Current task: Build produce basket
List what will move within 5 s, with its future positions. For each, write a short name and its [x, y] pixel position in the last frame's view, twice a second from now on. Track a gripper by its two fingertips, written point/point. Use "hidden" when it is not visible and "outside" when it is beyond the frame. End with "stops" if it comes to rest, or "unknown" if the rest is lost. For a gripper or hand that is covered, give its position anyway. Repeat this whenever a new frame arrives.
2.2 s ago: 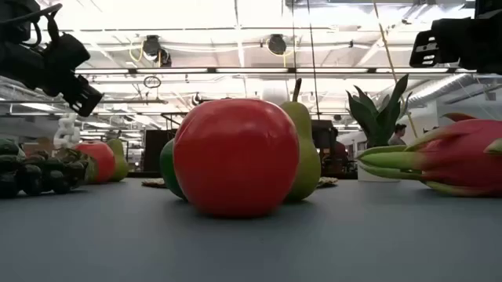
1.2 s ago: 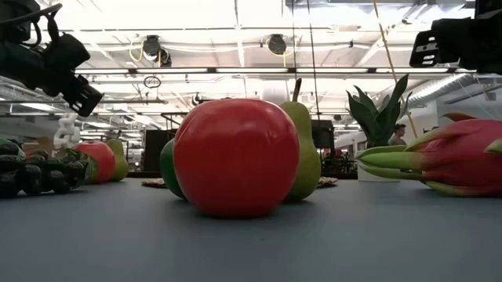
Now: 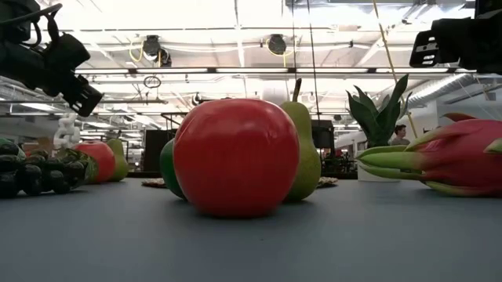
robot's right gripper: [433, 52]/[431, 53] [433, 52]/[431, 53] [433, 53]/[431, 53] [433, 51]/[431, 51] [442, 34]/[440, 35] [402, 51]/[399, 53] [370, 25]/[362, 41] [345, 53]/[340, 69] [360, 22]/[344, 46] [346, 38]/[336, 55] [346, 39]/[336, 56]

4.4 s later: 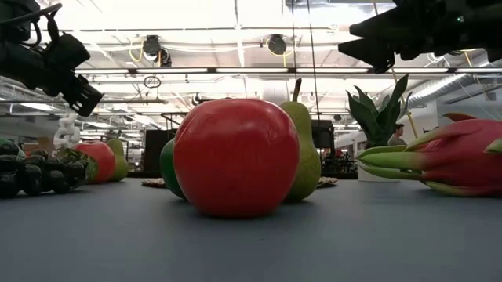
pink dragon fruit: [451, 157] [451, 157] [451, 157] [451, 157] [451, 157] [451, 157] [451, 157] [451, 157] [452, 159] [441, 132] [412, 56]
robot's left gripper: [92, 90]/[95, 92] [91, 85]/[94, 86] [91, 85]/[94, 87] [90, 79]/[93, 80] [89, 77]/[92, 78] [85, 71]/[89, 71] [128, 38]/[129, 36] [136, 16]/[135, 13] [180, 30]/[180, 24] [205, 38]/[209, 30] [206, 32]/[210, 24]
robot's right gripper: [346, 38]/[336, 55] [346, 39]/[336, 56] [348, 50]/[338, 65] [357, 63]/[342, 76] [356, 57]/[341, 68] [355, 65]/[340, 73] [364, 69]/[351, 80] [456, 122]/[422, 131] [489, 156]/[444, 161] [491, 179]/[460, 179] [398, 41]/[386, 52]

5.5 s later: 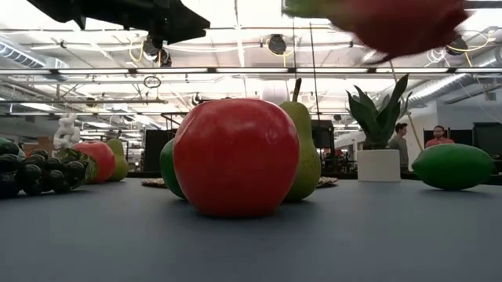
pink dragon fruit: [391, 16] [360, 41] [304, 59] [264, 82] hidden hidden hidden hidden hidden hidden hidden
robot's left gripper: [206, 33]/[210, 25] [207, 29]/[211, 20] [207, 28]/[211, 20] [202, 46]/[207, 41] [201, 51]/[206, 46] [200, 52]/[206, 47] [200, 53]/[205, 48] [199, 57]/[204, 52] [188, 74]/[196, 73] [158, 122]/[179, 123] [126, 130]/[143, 131]
robot's right gripper: outside/[369, 17] [355, 41]/[355, 40] [299, 50]/[300, 52] [260, 93]/[262, 96] [261, 120]/[265, 124] [262, 93]/[266, 98] [284, 50]/[285, 61] [328, 59]/[327, 71] [335, 68]/[335, 82] stops

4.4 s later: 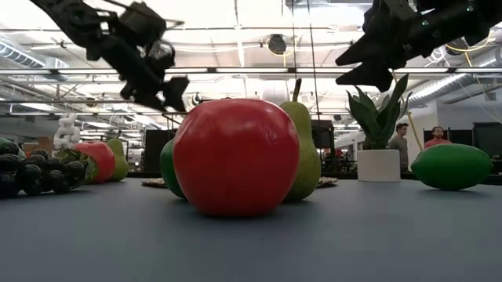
green pear: [113, 161] [113, 161] [113, 161] [113, 161] [145, 118] [203, 93] hidden hidden hidden hidden hidden
robot's left gripper: [167, 113]/[186, 114] [130, 126]/[150, 127] [118, 138]/[129, 138] [119, 139]/[123, 140] [144, 105]/[145, 105] [209, 51]/[210, 51] [211, 104]/[215, 102] [234, 73]/[241, 64] [245, 47]/[249, 37] [251, 44]/[256, 33] [250, 47]/[256, 37]
robot's right gripper: [333, 69]/[333, 87] [337, 67]/[335, 86] [337, 65]/[334, 85] [337, 65]/[334, 85] [334, 77]/[335, 93] [332, 83]/[335, 98] [338, 58]/[331, 79] [355, 28]/[335, 55] [385, 90]/[379, 101] [427, 131]/[422, 137] [436, 165]/[433, 168]

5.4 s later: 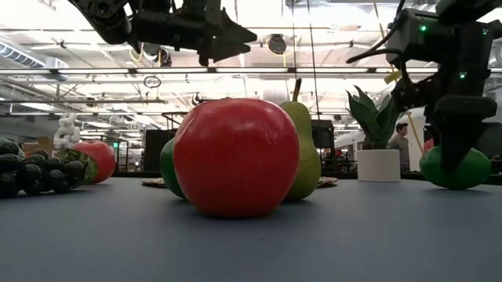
green lime: [456, 167] [420, 138] [381, 100] [342, 62] [299, 45] [270, 54] hidden hidden hidden hidden hidden
robot's left gripper: [250, 48]/[256, 37] [245, 55]/[253, 46] [244, 57]/[252, 49] [243, 57]/[252, 48] [231, 19]/[235, 5] [205, 28]/[210, 16] [205, 39]/[212, 30] [206, 36]/[213, 26] [199, 49]/[208, 42] [200, 47]/[209, 38] [204, 38]/[211, 24]
robot's right gripper: [436, 183]/[434, 178] [399, 148]/[402, 150] [369, 121]/[374, 120] [320, 64]/[329, 67] [284, 44]/[295, 45] [253, 97]/[263, 90] [260, 121]/[270, 126] [228, 117]/[241, 123] [278, 73]/[283, 83] [447, 71]/[433, 84] [457, 84]/[453, 117]

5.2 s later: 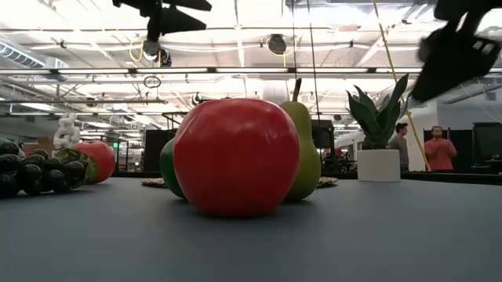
robot's left gripper: [207, 27]/[212, 10] [221, 50]/[226, 36] [220, 52]/[224, 39] [222, 50]/[227, 36] [222, 50]/[227, 36] [222, 49]/[228, 35] [222, 49]/[227, 35] [222, 49]/[227, 35] stops
robot's right gripper: [408, 52]/[398, 119] [293, 103]/[306, 129] [334, 72]/[341, 102] outside outside outside outside outside outside outside outside

